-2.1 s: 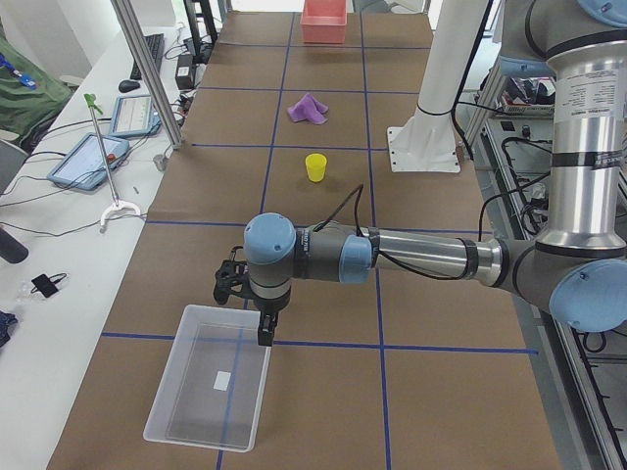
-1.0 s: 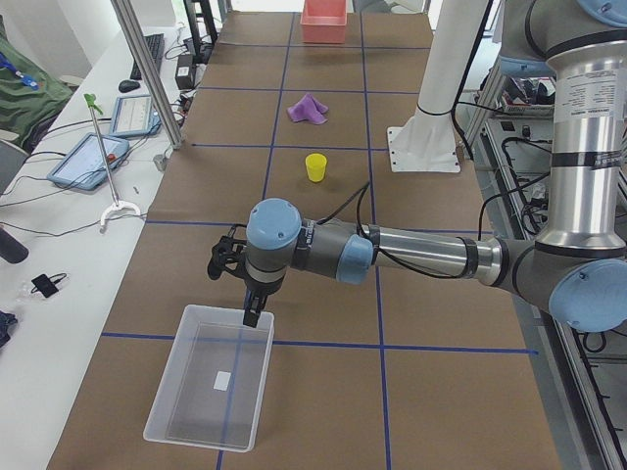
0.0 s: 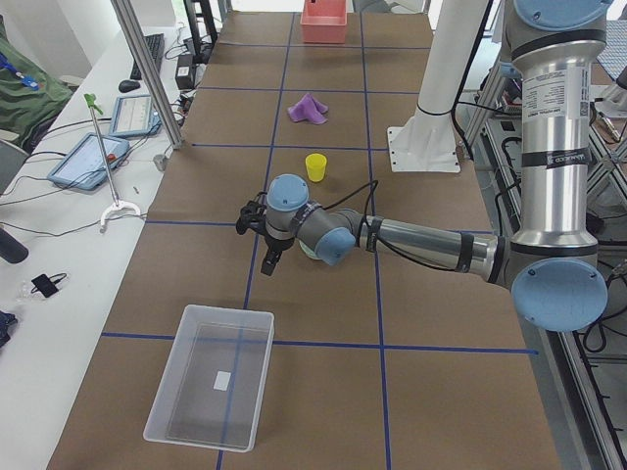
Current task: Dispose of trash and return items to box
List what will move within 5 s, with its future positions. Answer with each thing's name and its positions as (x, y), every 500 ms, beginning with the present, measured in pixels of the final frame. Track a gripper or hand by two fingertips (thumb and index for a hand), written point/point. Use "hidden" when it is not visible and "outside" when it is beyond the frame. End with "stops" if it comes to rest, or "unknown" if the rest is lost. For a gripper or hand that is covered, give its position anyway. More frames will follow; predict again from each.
light green bowl: (316, 244) (316, 244) (316, 244) (310, 246) (298, 249) (285, 253) (245, 295) (223, 348) (219, 358) stops
robot's left gripper: (268, 271)/(281, 245) (297, 268)/(305, 244) (311, 264)/(318, 248) (315, 256)/(316, 255) (306, 251)/(306, 250) (280, 268)/(280, 268) (235, 317)/(235, 316) (211, 369)/(211, 368) (215, 376)/(215, 375) (215, 371)/(216, 367) (201, 343)/(211, 317)

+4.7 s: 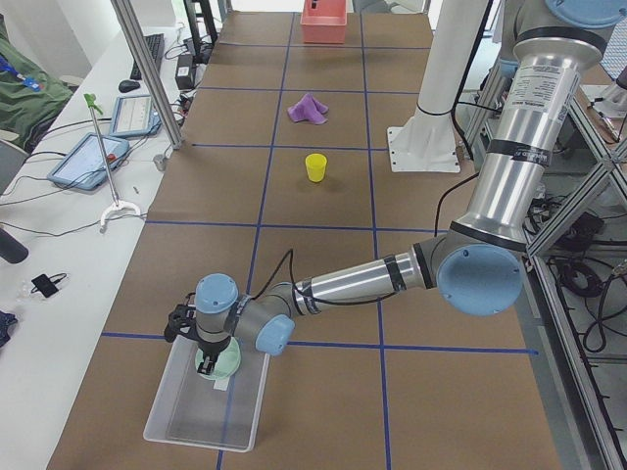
yellow cup: (315, 167) (315, 167) (315, 167) (315, 167) (315, 167) (315, 167) (311, 170) (290, 182) (268, 193) (246, 241) (225, 304)
hand on the left: outside outside outside outside outside outside (21, 64)/(27, 69) (30, 68)/(37, 73) (39, 71)/(46, 77) stops
hand on the right: outside outside outside outside outside (14, 50)/(20, 62) (13, 94)/(18, 107) (19, 93)/(23, 106) (25, 92)/(27, 105) stops
robot's left gripper: (210, 368)/(215, 356) (201, 314)/(212, 282) (238, 234)/(244, 205) (275, 180)/(282, 155) (301, 182)/(307, 161) (314, 181)/(318, 163) (316, 177)/(317, 174) (307, 167)/(307, 167) (270, 192)/(270, 191) (230, 250)/(231, 249) (201, 328)/(202, 327)

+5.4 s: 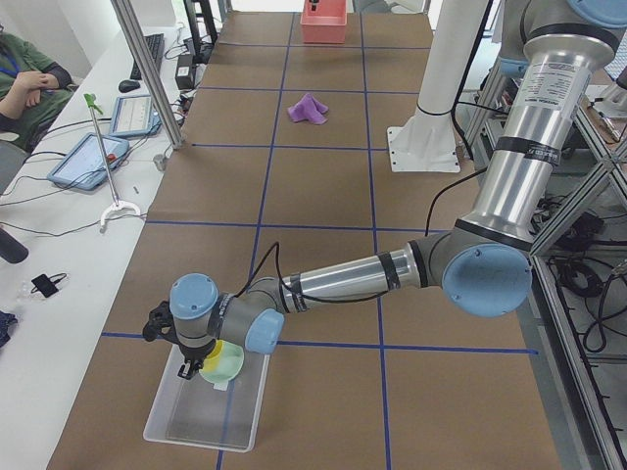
yellow cup: (208, 353) (216, 352) stops
robot's left gripper: (199, 365)/(200, 364) (209, 360)/(210, 359) (215, 361)/(218, 356) (198, 358)/(213, 331) (198, 324)/(211, 290) (246, 317)/(256, 282) (256, 315)/(266, 280) (258, 317)/(267, 282) (267, 327)/(275, 291) (274, 334)/(280, 298) (275, 336)/(281, 300)
robot's right gripper: (313, 13)/(311, 5) (313, 13)/(310, 5) (313, 13)/(310, 5) (313, 13)/(310, 6) (313, 17)/(311, 9) (309, 34)/(309, 26) (306, 66)/(308, 57) (309, 89)/(312, 78) (306, 100)/(308, 88) (304, 101)/(305, 90) (304, 102)/(304, 94)

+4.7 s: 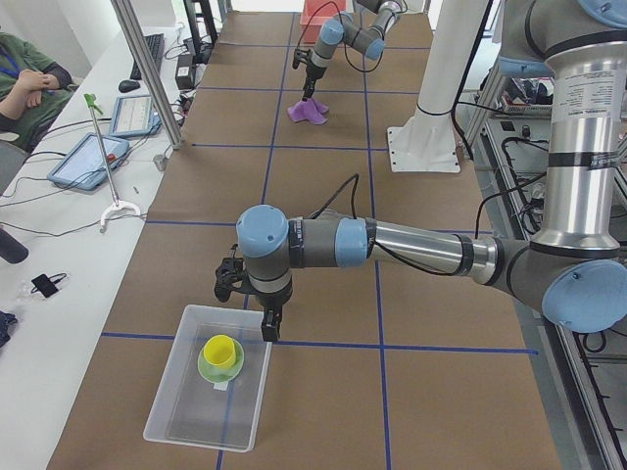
purple cloth: (308, 109) (308, 109) (303, 96) (295, 77) (294, 49) (300, 10) (318, 10) (335, 10) (330, 15) (325, 20) (324, 21)
hand on the left: (43, 72)/(51, 78) (49, 76)/(57, 83) (64, 74)/(72, 81) (86, 69)/(94, 76) (100, 65)/(107, 73) stops
hand on the right: (27, 93)/(28, 106) (35, 97)/(39, 112) (51, 93)/(56, 108) (72, 85)/(77, 97) (88, 81)/(92, 92) (94, 84)/(100, 94) (96, 86)/(101, 97) stops
robot's left gripper: (275, 336)/(281, 299) (275, 336)/(281, 300) (274, 336)/(281, 299) (276, 336)/(281, 300) (283, 333)/(288, 297) (281, 327)/(287, 291) (277, 318)/(285, 283) (273, 314)/(282, 280) stops
robot's right gripper: (304, 102)/(305, 91) (304, 101)/(304, 95) (304, 97)/(304, 96) (297, 77)/(297, 77) (284, 33)/(284, 32) outside outside (330, 1)/(330, 0) (318, 1)/(318, 1) (319, 4)/(319, 4) (313, 6)/outside

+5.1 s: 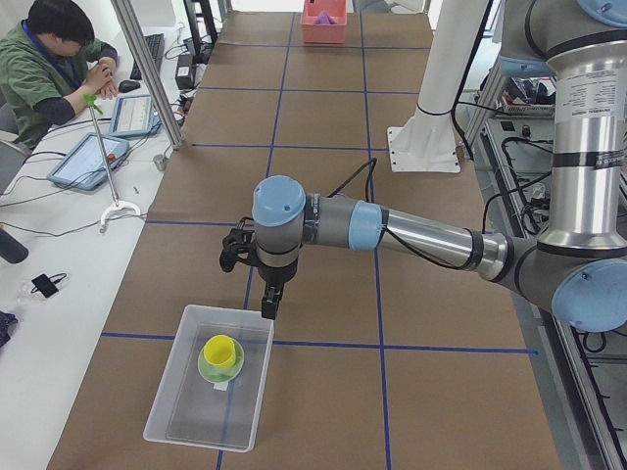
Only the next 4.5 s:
robot's right gripper: (312, 5)/outside (317, 0)/outside (329, 2)/outside stops

